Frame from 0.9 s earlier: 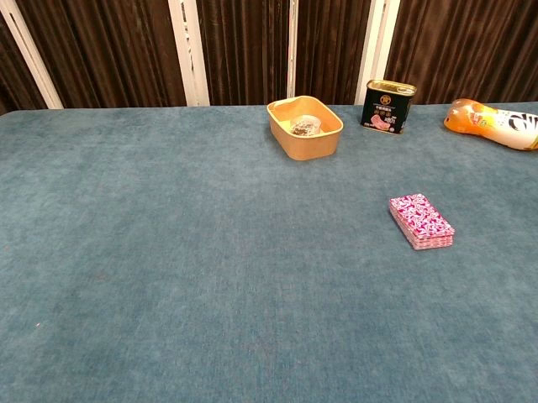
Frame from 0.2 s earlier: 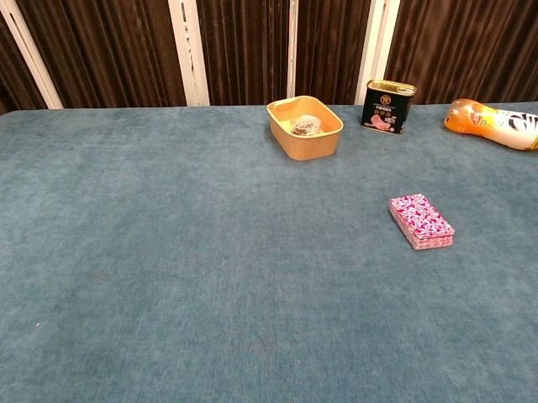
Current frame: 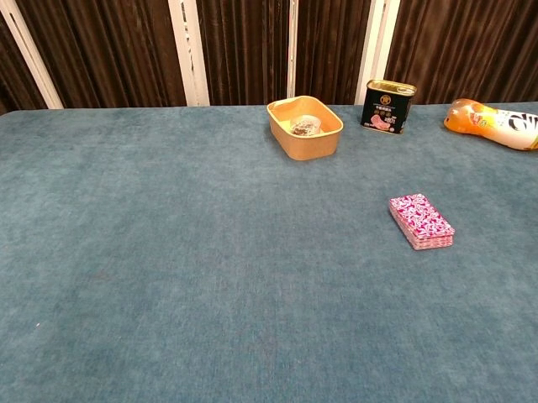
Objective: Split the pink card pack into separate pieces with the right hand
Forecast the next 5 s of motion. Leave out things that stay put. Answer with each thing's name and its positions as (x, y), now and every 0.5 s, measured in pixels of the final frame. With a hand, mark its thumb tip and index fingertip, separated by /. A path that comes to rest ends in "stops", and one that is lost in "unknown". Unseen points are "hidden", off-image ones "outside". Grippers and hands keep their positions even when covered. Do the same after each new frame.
pink card stack: (422, 218) (422, 218) (422, 218) (422, 218) (422, 218) (421, 217) (421, 217) (422, 215) (444, 200) (469, 208) (483, 217)
right robot hand: outside (536, 193)/(517, 118) (496, 229)/(440, 160) (453, 238)/(403, 176) (433, 241)/(389, 184) (427, 243)/(388, 191) (426, 244)/(393, 199) (428, 242)/(394, 195) (453, 226)/(419, 178) (477, 232)/(441, 181) (498, 241)/(453, 183)

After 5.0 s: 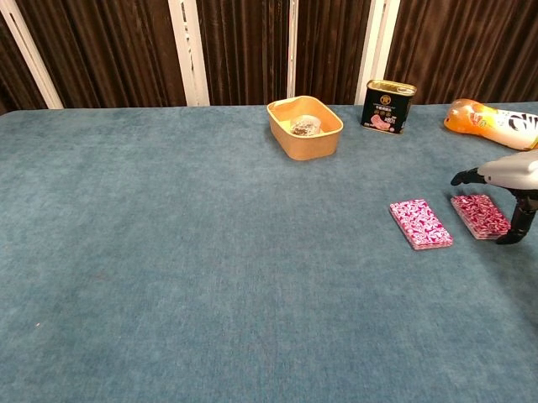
pink card stack: (420, 223) (420, 223) (420, 223) (420, 223) (421, 225) (420, 224) (421, 225) (422, 227) (425, 221) (467, 206) (535, 244)
right robot hand: (498, 241)/(453, 183) (485, 236)/(439, 177) (456, 241)/(411, 178) (439, 247)/(398, 190) (436, 253)/(400, 202) (434, 251)/(399, 202) (435, 250)/(402, 203) (434, 250)/(403, 206) (439, 244)/(407, 200) (479, 232)/(444, 184) (536, 270)/(512, 219)

